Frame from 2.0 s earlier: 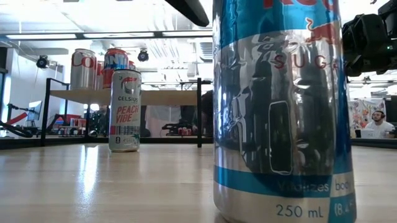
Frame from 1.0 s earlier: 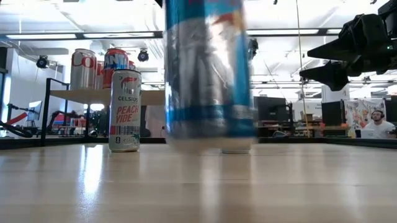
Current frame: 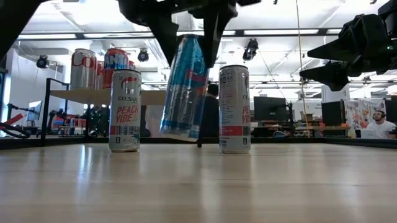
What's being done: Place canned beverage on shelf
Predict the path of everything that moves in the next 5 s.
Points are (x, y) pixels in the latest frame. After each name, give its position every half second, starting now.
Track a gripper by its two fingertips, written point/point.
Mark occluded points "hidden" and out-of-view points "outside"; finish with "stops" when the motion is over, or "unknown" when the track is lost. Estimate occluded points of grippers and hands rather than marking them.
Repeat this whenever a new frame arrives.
blue and silver Red Bull can: (185, 87) (178, 85) (156, 90) (139, 99) (130, 107) (124, 112) stops
robot's left gripper: (177, 69)/(207, 67) (172, 75)/(198, 75) (149, 78)/(174, 73) (118, 91)/(143, 88) (114, 93)/(142, 90) (111, 93)/(143, 89) (93, 88)/(134, 81) (117, 85)/(167, 71) (164, 74)/(218, 61) (189, 67)/(238, 53) (221, 64)/(256, 52)

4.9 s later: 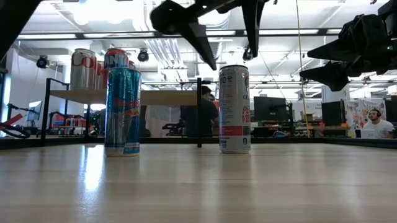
white Celsius Peach Vibe can: (234, 109) (234, 109) (234, 109) (234, 109) (229, 106) (219, 102) (209, 98) (195, 97) (196, 97) (213, 95) (218, 83)
robot's left gripper: (217, 67)/(254, 55) (212, 62)/(241, 54) (214, 66)/(250, 54) (216, 78)/(255, 68) (220, 86)/(251, 80) (219, 86)/(241, 81) (211, 74)/(228, 67) (192, 74)/(208, 69) (194, 74)/(210, 71) (211, 69)/(230, 61) (216, 61)/(235, 50)

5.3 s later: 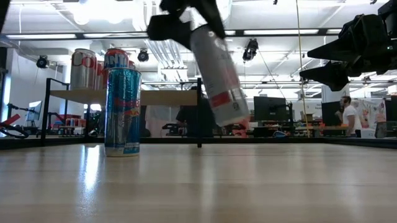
white Celsius Peach Vibe can: (219, 75) (180, 92) (168, 105) (168, 110) stops
robot's left gripper: (205, 53)/(223, 38) (167, 72)/(181, 62) (164, 83)/(175, 75) (168, 89)/(176, 82) (169, 87)/(180, 78) (166, 71)/(184, 60) (184, 21)/(204, 4) (173, 16)/(193, 1) (131, 39)/(144, 18) (108, 57)/(116, 36) (104, 63)/(105, 38)

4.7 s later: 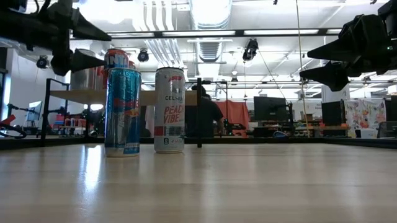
robot's left gripper: (105, 62)/(111, 40) (103, 61)/(104, 35) (103, 64)/(105, 39) (105, 67)/(107, 43) (106, 71)/(108, 49) (106, 74)/(109, 52) (106, 76)/(110, 55) (107, 77)/(110, 56) (107, 77)/(111, 57) (102, 62)/(103, 36) (100, 56)/(99, 28)
robot's right gripper: (311, 55)/(303, 73) (311, 56)/(303, 73) (314, 59)/(303, 74) (314, 58)/(303, 71) (305, 49)/(300, 67) (278, 42)/(283, 61) (241, 54)/(260, 72) (211, 55)/(236, 71) (198, 36)/(224, 57) (190, 43)/(219, 63) (186, 43)/(214, 63)

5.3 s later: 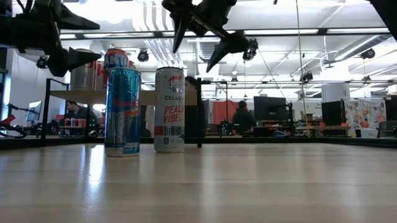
white Celsius Peach Vibe can: (169, 110) (169, 110) (169, 110) (169, 110) (168, 110) (170, 105) (176, 90) (181, 75) (184, 62) (185, 54) (185, 49)
robot's right gripper: (181, 40)/(208, 61) (181, 34)/(202, 57) (176, 39)/(193, 61) (161, 58)/(182, 76) (157, 71)/(181, 85) (161, 75)/(179, 85) (172, 64)/(190, 74) (175, 39)/(193, 51) (180, 33)/(196, 45) (183, 26)/(198, 37) (184, 21)/(197, 30)

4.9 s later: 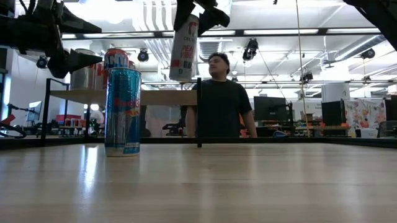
white Celsius Peach Vibe can: (184, 48) (186, 54) (182, 58) (184, 63) (185, 64) (185, 64) (183, 64) (182, 64) (184, 64) (186, 64) (187, 66)
robot's right gripper: (184, 20)/(196, 30) (185, 26)/(197, 35) (183, 30)/(193, 39) (184, 39)/(194, 46) (183, 38)/(194, 47) (183, 39)/(194, 47) (177, 47)/(191, 57) (174, 46)/(194, 55) (178, 47)/(193, 54) (185, 44)/(200, 49) (182, 51)/(197, 56)

